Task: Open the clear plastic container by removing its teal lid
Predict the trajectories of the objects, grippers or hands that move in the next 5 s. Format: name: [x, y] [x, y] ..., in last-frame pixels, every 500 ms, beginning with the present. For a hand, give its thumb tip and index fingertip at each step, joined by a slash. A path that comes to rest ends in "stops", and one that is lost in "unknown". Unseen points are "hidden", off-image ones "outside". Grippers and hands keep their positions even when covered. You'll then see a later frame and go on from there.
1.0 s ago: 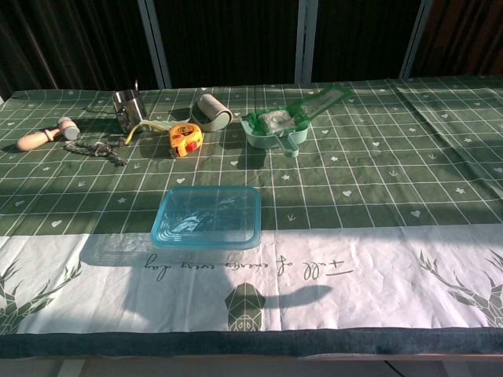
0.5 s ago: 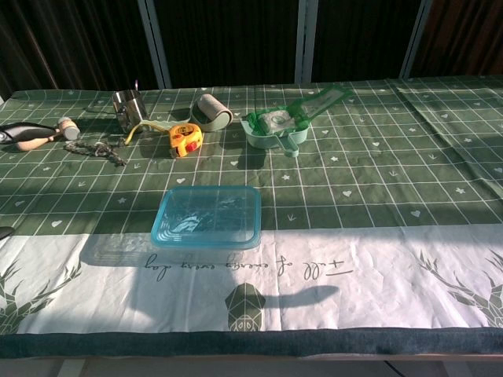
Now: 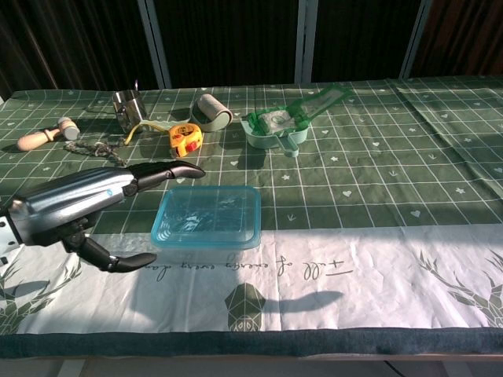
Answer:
teal plastic lid: [207, 216] [209, 213] [207, 207] [213, 210] [241, 221] [251, 224] stops
clear plastic container: [209, 225] [211, 221] [208, 216] [214, 220] [241, 230] [251, 232] stops
left robot hand: [156, 256]/[204, 174] [196, 248]/[238, 177] [187, 240]/[225, 175] [195, 244]/[232, 177] [222, 257]/[259, 183] [233, 259]/[268, 185] [232, 259]/[267, 185] [232, 260]/[267, 185] [230, 262]/[267, 187] [229, 263]/[265, 188] [228, 267]/[264, 191]
right robot hand: outside outside outside outside [393, 276]/[337, 203] [349, 272]/[315, 227] [313, 262]/[291, 230] [298, 266]/[279, 238] [291, 265]/[274, 238] [291, 258]/[275, 229] [288, 246]/[274, 218]

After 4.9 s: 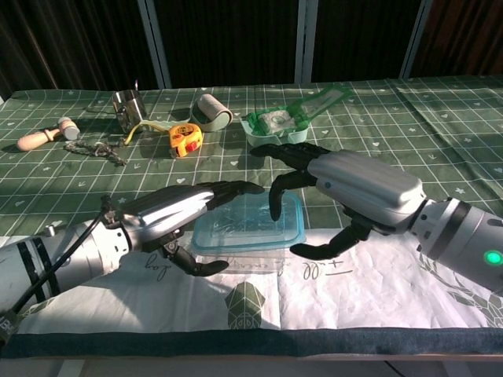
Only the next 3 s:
teal plastic lid: [248, 222] [254, 227] [251, 214] [293, 171] [351, 148] [353, 204] [352, 208]
clear plastic container: [248, 233] [252, 244] [253, 237] [251, 234] stops
left robot hand: [228, 264]/[264, 190] [228, 279]/[264, 197] [227, 269]/[267, 187] [181, 232]/[219, 151] [100, 193]/[130, 112] [13, 204]/[38, 119] outside
right robot hand: [291, 249]/[275, 219] [279, 234]/[267, 214] [278, 223]/[289, 218] [316, 180]/[332, 175] [368, 156]/[388, 153] [398, 236]/[347, 166] outside

